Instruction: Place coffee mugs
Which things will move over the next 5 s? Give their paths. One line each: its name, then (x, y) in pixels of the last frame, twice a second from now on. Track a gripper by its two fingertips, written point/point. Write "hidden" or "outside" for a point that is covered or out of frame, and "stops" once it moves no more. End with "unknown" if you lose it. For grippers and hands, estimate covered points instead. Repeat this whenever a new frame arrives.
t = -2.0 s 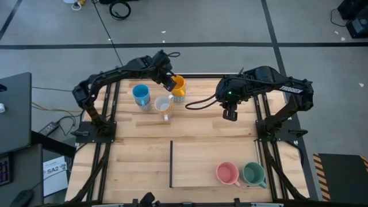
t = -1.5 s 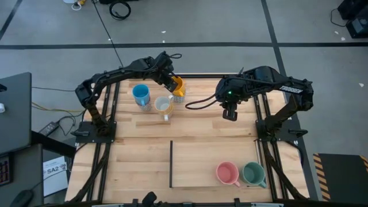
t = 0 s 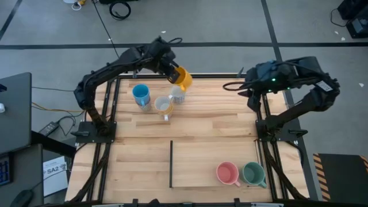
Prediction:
yellow mug: (182, 78) (187, 114) (192, 151) (196, 167) (198, 170) (199, 171) (200, 172) (200, 171) (201, 171) stops
robot's left gripper: (177, 72)/(177, 72) (188, 100)/(188, 101) (189, 144)/(190, 145) (194, 157)/(194, 158) (197, 159)/(197, 160) (198, 160)/(198, 161) (200, 160)/(200, 161) (199, 159)/(199, 160) (199, 159)/(199, 160) (200, 157)/(201, 161) (203, 158)/(204, 162)
robot's right gripper: (238, 94)/(239, 89) (239, 94)/(240, 89) (232, 107)/(233, 102) stops

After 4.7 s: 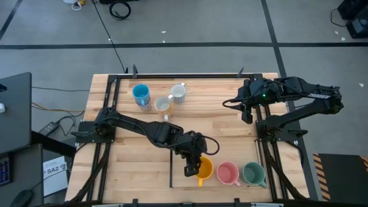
robot's left gripper: (202, 157)/(202, 162) (205, 158)/(205, 163) (206, 160)/(206, 164) (208, 159)/(208, 164) (207, 141)/(207, 145) (176, 100)/(178, 104) (139, 77)/(141, 79) (130, 84)/(133, 86) (133, 83)/(136, 85) (134, 90)/(136, 91) (134, 91)/(137, 93)

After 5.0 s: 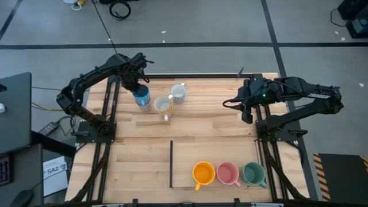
blue mug: (141, 95) (141, 97) (142, 96) (149, 90) (163, 108) (173, 133) (177, 154) (181, 174) (181, 173) (178, 171) (179, 171)
robot's left gripper: (134, 91)/(137, 93) (135, 92)/(136, 92) (136, 91)/(137, 91) (141, 81)/(141, 82) (156, 97)/(157, 98) (171, 139)/(171, 139) (171, 160)/(171, 160) (176, 163)/(176, 163) (177, 162)/(178, 163) (175, 160)/(175, 161) (176, 160)/(176, 161)

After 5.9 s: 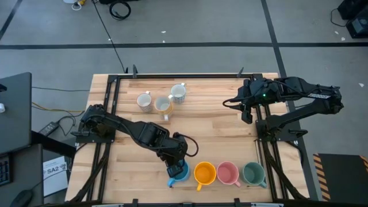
robot's left gripper: (177, 161)/(177, 163) (177, 160)/(179, 165) (178, 161)/(180, 167) (179, 160)/(181, 165) (183, 143)/(185, 148) (186, 100)/(188, 104) (160, 85)/(163, 88) (156, 94)/(159, 98) (158, 97)/(161, 101) (158, 99)/(160, 103) (158, 101)/(159, 101)

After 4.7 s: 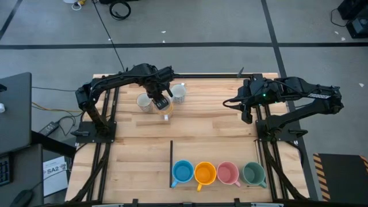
white mug with yellow pattern: (164, 106) (165, 106) (169, 102) (175, 113) (180, 124) (182, 138) (179, 142) (178, 145) (179, 147) (179, 148) (181, 149)
robot's left gripper: (158, 100)/(159, 102) (158, 101)/(159, 102) (164, 96)/(164, 97) (174, 101)/(175, 101) (178, 116)/(178, 116) (175, 132)/(175, 132) (171, 137)/(172, 137) (172, 141)/(172, 142) (172, 142)/(173, 143) (173, 142)/(174, 143) (175, 143)/(176, 144)
robot's right gripper: (229, 107)/(230, 102) (229, 107)/(230, 102) (229, 107)/(230, 102) (224, 103)/(225, 98) (209, 102)/(209, 96) stops

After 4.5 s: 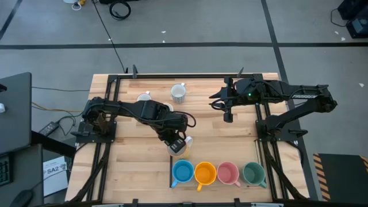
robot's left gripper: (173, 142)/(174, 143) (175, 143)/(176, 144) (175, 143)/(176, 144) (174, 143)/(177, 146) (174, 144)/(177, 147) (174, 140)/(177, 143) (176, 117)/(179, 120) (174, 81)/(177, 83) (171, 74)/(174, 75) (173, 82)/(175, 84) (171, 86)/(173, 88)
robot's right gripper: (209, 104)/(209, 98) (209, 104)/(209, 98) (209, 104)/(209, 98) (209, 104)/(210, 99) (209, 104)/(210, 99) (210, 104)/(210, 99) (211, 105)/(211, 100) (219, 101)/(219, 96) (220, 98)/(221, 93) stops

